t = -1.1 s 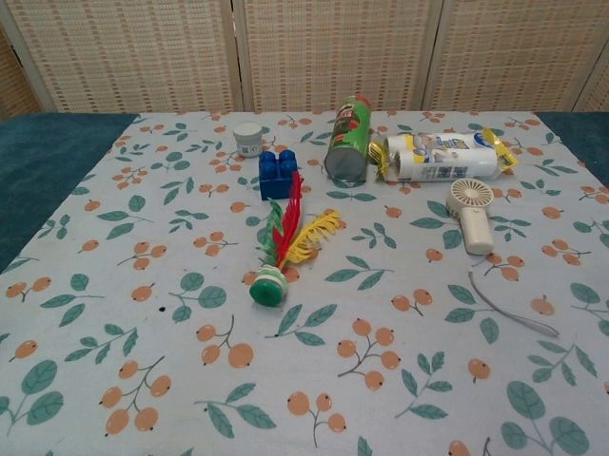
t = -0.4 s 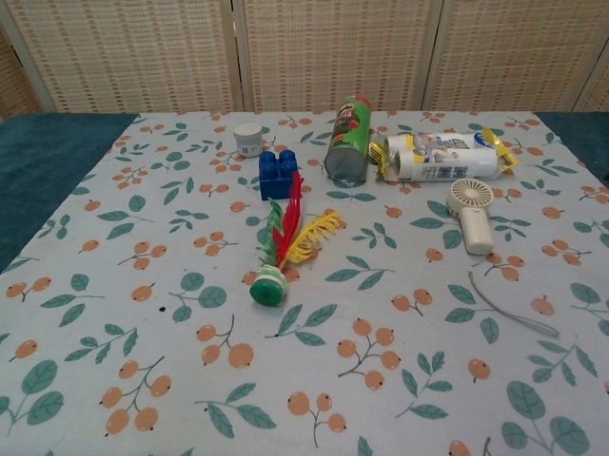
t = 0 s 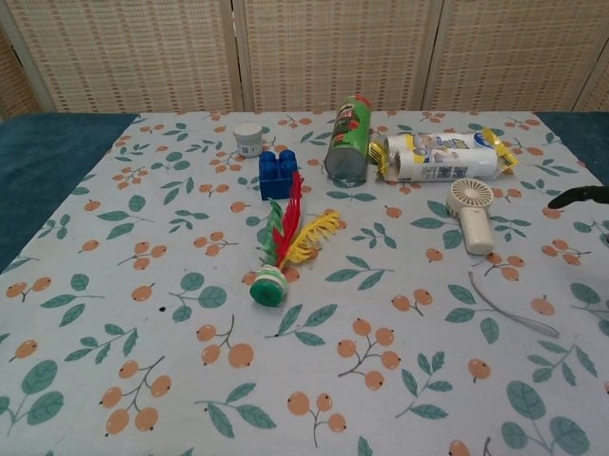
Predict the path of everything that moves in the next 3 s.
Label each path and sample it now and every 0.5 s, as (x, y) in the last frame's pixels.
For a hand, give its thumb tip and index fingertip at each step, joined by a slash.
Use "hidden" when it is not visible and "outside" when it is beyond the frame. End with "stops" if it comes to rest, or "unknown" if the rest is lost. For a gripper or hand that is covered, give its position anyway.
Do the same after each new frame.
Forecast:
robot hand: (607, 237)/(549, 206) (539, 231)/(490, 205) (521, 232)/(480, 207) (519, 233)/(478, 208) (518, 234)/(478, 208) (519, 236)/(480, 209) (529, 229)/(486, 201)

